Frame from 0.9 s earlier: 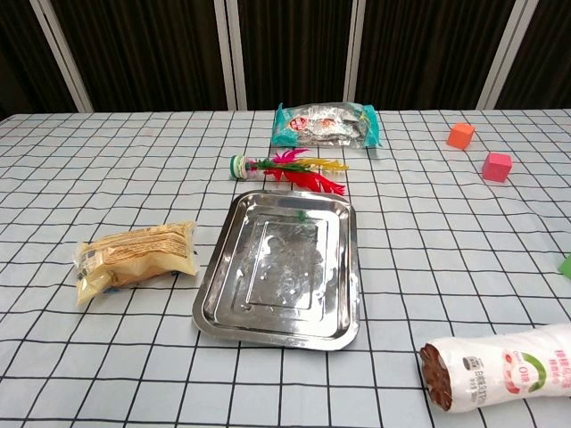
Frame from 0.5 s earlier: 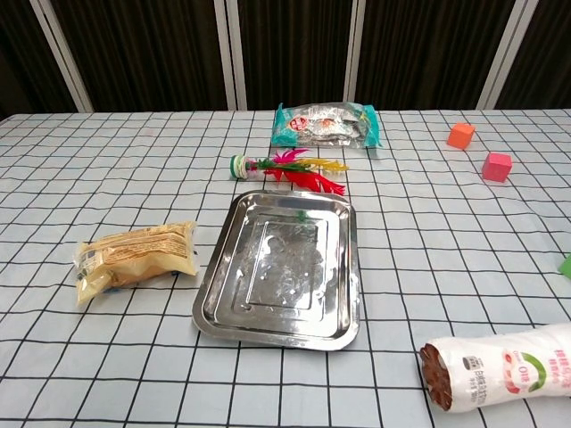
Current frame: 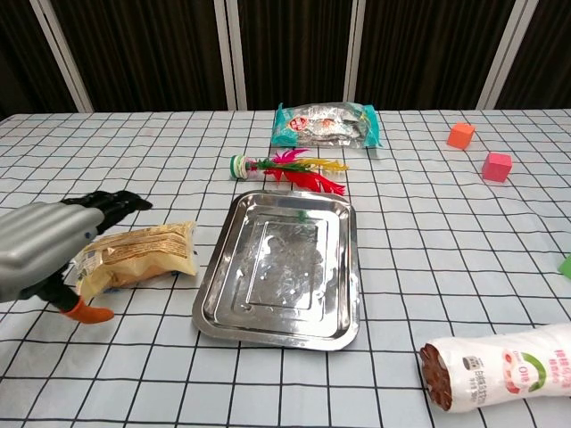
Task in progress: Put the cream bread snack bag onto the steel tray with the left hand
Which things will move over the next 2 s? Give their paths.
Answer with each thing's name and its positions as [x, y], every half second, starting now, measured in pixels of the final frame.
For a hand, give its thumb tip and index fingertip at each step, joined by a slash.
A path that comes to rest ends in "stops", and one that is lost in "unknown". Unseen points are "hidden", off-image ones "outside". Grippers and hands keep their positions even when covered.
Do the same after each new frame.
cream bread snack bag: [137, 259] [138, 261] [176, 234] [259, 239] [277, 242]
left robot hand: [112, 315]/[151, 206] [135, 295]/[163, 213] [178, 262]/[205, 179] [276, 250]/[304, 173] [285, 267]/[328, 165]

